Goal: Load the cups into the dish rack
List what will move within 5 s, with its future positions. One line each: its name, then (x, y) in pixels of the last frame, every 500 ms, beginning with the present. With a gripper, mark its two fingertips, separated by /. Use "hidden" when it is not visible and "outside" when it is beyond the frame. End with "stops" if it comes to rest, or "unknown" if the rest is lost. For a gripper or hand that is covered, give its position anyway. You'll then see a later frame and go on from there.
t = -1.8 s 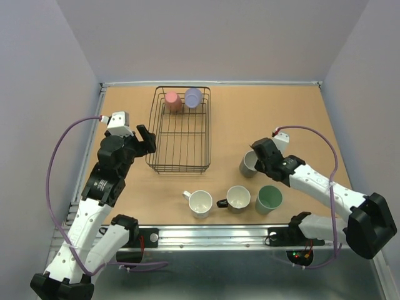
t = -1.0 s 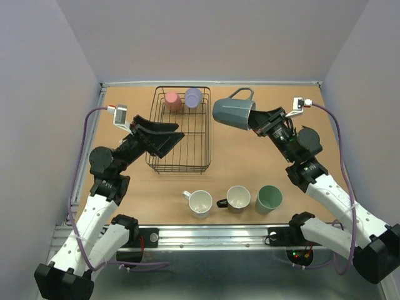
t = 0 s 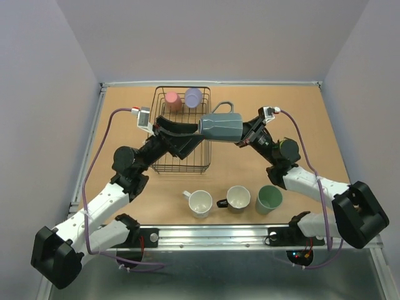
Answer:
grey-blue mug: (221, 126) (217, 131) (215, 134) (202, 127) (181, 127) (167, 132) (168, 139) (168, 143) (166, 139) (167, 138) (162, 135)
robot's left gripper: (199, 125)/(204, 134) (214, 125)/(220, 137) (211, 127)/(218, 138) (199, 126)/(211, 135) (168, 122)/(189, 126) (154, 129)/(175, 135) (162, 131)/(179, 138) (163, 135)/(180, 142) (159, 130)/(177, 136) (159, 130)/(176, 134) (153, 125)/(173, 129)
robot's right gripper: (221, 123)/(221, 124) (217, 128)/(216, 129) (216, 130)/(214, 131) (218, 129)/(211, 132) (234, 132)/(233, 131) (232, 139)/(240, 140) (231, 141)/(239, 141) (233, 141)/(242, 141) (233, 143)/(241, 144) (232, 145)/(241, 146) (232, 146)/(240, 148)

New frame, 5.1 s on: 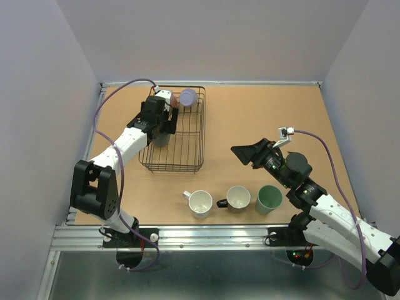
white faceted mug: (199, 204) (199, 204) (199, 204) (199, 204) (199, 204) (202, 204) (207, 194) (206, 155) (204, 103) (205, 88) (206, 105)
robot's left gripper: (151, 122)/(171, 126) (146, 118)/(166, 121) (131, 106)/(155, 106) (128, 108)/(152, 106) (127, 108)/(151, 106) (126, 108)/(150, 106) (126, 108)/(150, 106) (131, 106)/(155, 106) (151, 109)/(170, 118) (169, 126)/(180, 140) (168, 123)/(174, 145)
robot's right gripper: (232, 146)/(240, 148) (231, 149)/(240, 150) (217, 159)/(228, 158) (204, 194)/(216, 187) (197, 201)/(208, 194) (206, 197)/(208, 196) (213, 187)/(215, 186) (215, 150)/(217, 150) (215, 101)/(216, 102) (213, 87)/(213, 87) (210, 100)/(209, 100)

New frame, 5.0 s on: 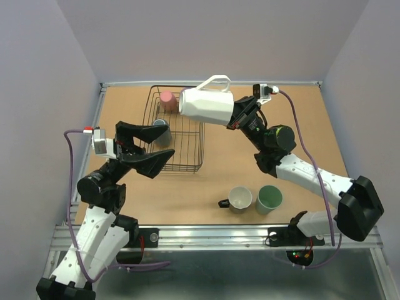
white faceted mug: (207, 104) (194, 118) (187, 120) (180, 122) (171, 127) (169, 129) (170, 127) (169, 119) (180, 124) (186, 137) (188, 143)
robot's left gripper: (167, 124)/(174, 146) (177, 117)/(183, 136) (183, 118)/(187, 136) (179, 114)/(184, 131) (172, 112)/(179, 131) (169, 111)/(177, 129) (169, 110)/(178, 126) (165, 99)/(180, 110) (180, 116)/(197, 122) (182, 128)/(200, 133) (184, 132)/(201, 136)
robot's right gripper: (210, 99)/(209, 100) (197, 114)/(196, 114) (186, 121)/(185, 122) (179, 123)/(178, 124) (169, 131)/(167, 132) (166, 132)/(165, 133) (167, 132)/(158, 141) (218, 133)/(213, 139) (232, 133)/(235, 135) (230, 137)/(236, 139) (230, 138)/(235, 140)

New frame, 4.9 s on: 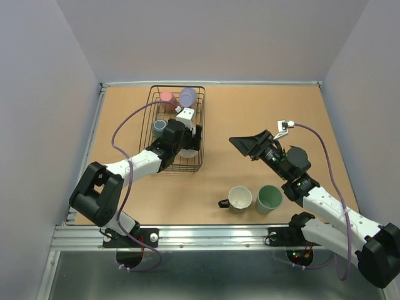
robot's left gripper: (183, 133)/(201, 138) (185, 131)/(202, 135) (184, 127)/(201, 130) (183, 126)/(201, 129) (182, 122)/(201, 125) (178, 110)/(199, 113) (156, 105)/(180, 106) (130, 126)/(156, 125) (129, 135)/(154, 135) stops
robot's right gripper: (230, 138)/(235, 140) (227, 140)/(234, 142) (226, 141)/(233, 143) (225, 142)/(233, 144) (227, 143)/(234, 144) (228, 147)/(236, 149) (227, 154)/(237, 153) (224, 194)/(238, 192) (220, 198)/(235, 197) (220, 196)/(231, 196) (223, 197)/(226, 197)

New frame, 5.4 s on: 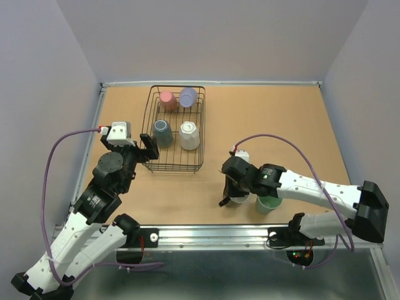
black mug with white interior: (236, 194) (228, 166) (221, 154) (213, 153) (208, 155) (204, 156) (201, 156) (198, 155) (182, 148) (167, 145) (164, 145)
robot's left gripper: (132, 136)/(156, 136) (166, 136)/(184, 142) (198, 144)/(204, 153) (204, 146)/(199, 158) (204, 147)/(197, 159) (199, 142)/(196, 154) (198, 140)/(198, 149) (193, 139)/(197, 146) (170, 130)/(185, 130) (154, 140)/(173, 135) (152, 140)/(171, 135)
robot's right gripper: (224, 192)/(226, 192) (226, 163)/(226, 163) (226, 157)/(226, 157) (223, 160)/(223, 159) (219, 160)/(219, 159) (213, 160)/(213, 160) (209, 160)/(209, 159) (209, 163)/(211, 150) (222, 161)/(226, 149) (227, 162)/(233, 152) (228, 164)/(235, 155)

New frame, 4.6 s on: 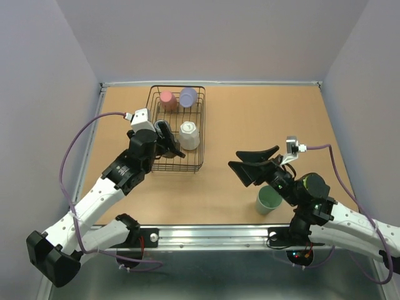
black mug with white interior: (165, 145) (164, 145) (166, 147) (169, 151) (168, 151) (164, 154) stops
robot's left gripper: (153, 139)/(172, 135) (152, 141)/(172, 136) (152, 145)/(171, 139) (152, 149)/(169, 143) (150, 149)/(169, 142) (143, 145)/(163, 137) (127, 132)/(149, 122) (121, 139)/(145, 130) (124, 141)/(147, 133) (122, 143)/(145, 134) (126, 142)/(148, 136)
robot's right gripper: (228, 162)/(234, 153) (227, 165)/(235, 156) (227, 167)/(235, 159) (229, 169)/(238, 161) (230, 169)/(240, 161) (231, 169)/(245, 165) (230, 167)/(249, 166) (249, 186)/(268, 187) (249, 199)/(266, 200) (256, 199)/(256, 199) (247, 175)/(248, 175)

